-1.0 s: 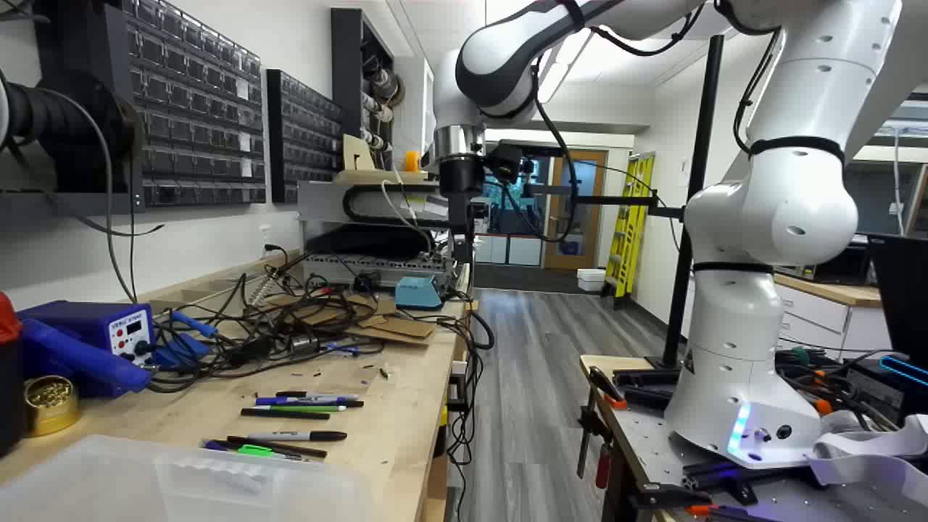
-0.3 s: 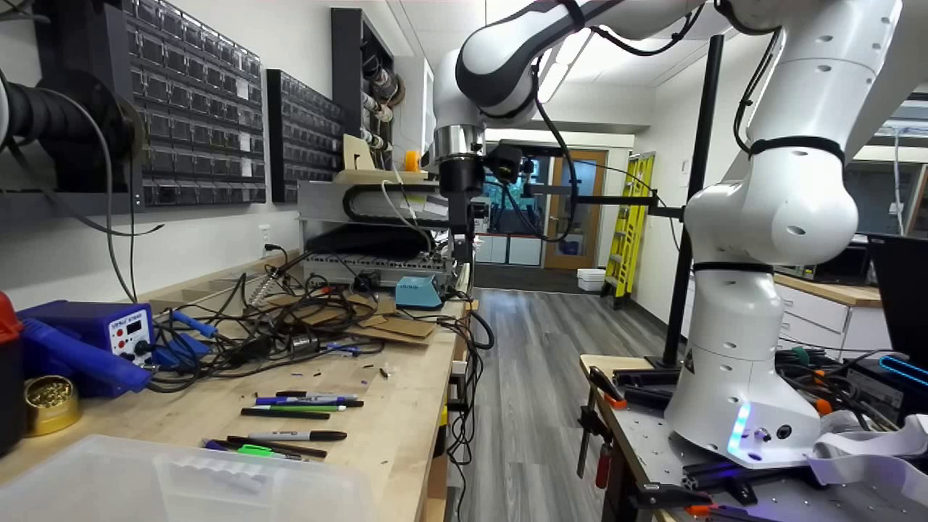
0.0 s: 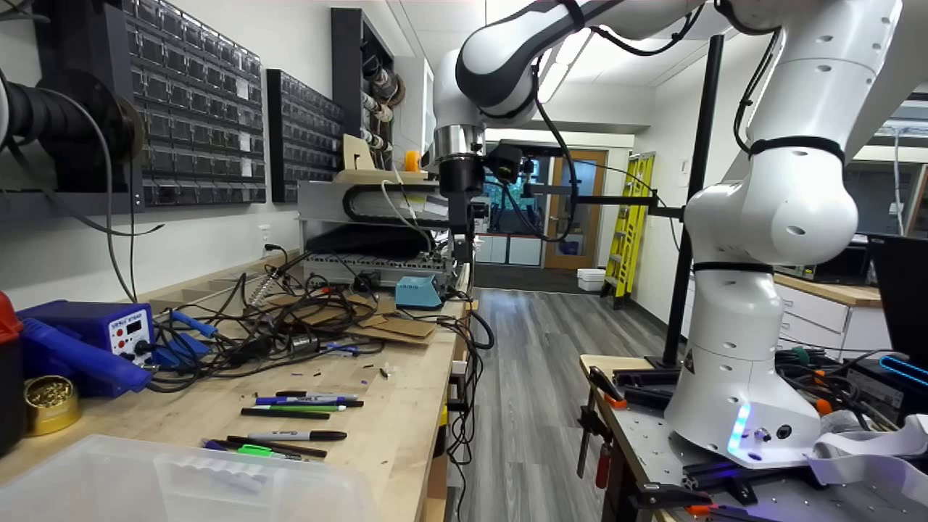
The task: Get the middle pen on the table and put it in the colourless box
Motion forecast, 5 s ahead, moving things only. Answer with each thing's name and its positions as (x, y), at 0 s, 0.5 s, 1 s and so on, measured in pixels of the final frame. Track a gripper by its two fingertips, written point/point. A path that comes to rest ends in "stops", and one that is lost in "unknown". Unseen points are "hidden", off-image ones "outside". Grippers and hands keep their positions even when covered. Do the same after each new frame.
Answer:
gripper: (467, 262)/(462, 260) (453, 267)/(449, 268) (410, 297)/(403, 305) (381, 312)/(367, 325) (381, 314)/(368, 327) (360, 339)/(348, 358) (325, 375)/(313, 405) (314, 402)/(300, 438) (322, 410)/(311, 447) (325, 408)/(313, 444) (326, 420)/(319, 441)

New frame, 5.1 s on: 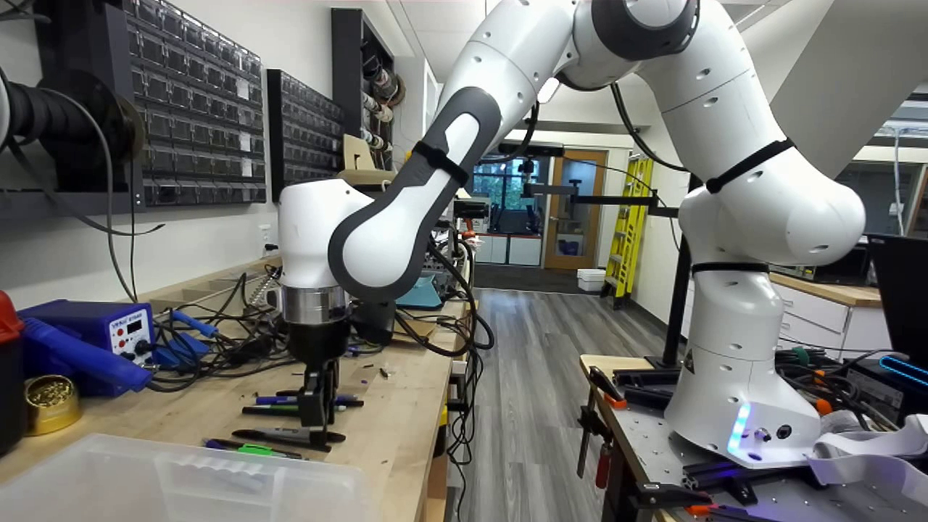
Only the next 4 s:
grey Sharpie marker with black cap: (297, 435) (304, 432) (307, 403) (277, 353) (251, 330) (244, 386) (237, 442) (233, 471) hidden
gripper: (327, 421)/(320, 441) (336, 429)/(334, 434) (333, 407)/(330, 412) (305, 344)/(301, 346) (294, 319)/(290, 320) (288, 343)/(284, 344) (297, 408)/(293, 412) (302, 501)/(299, 509) (265, 520)/outside

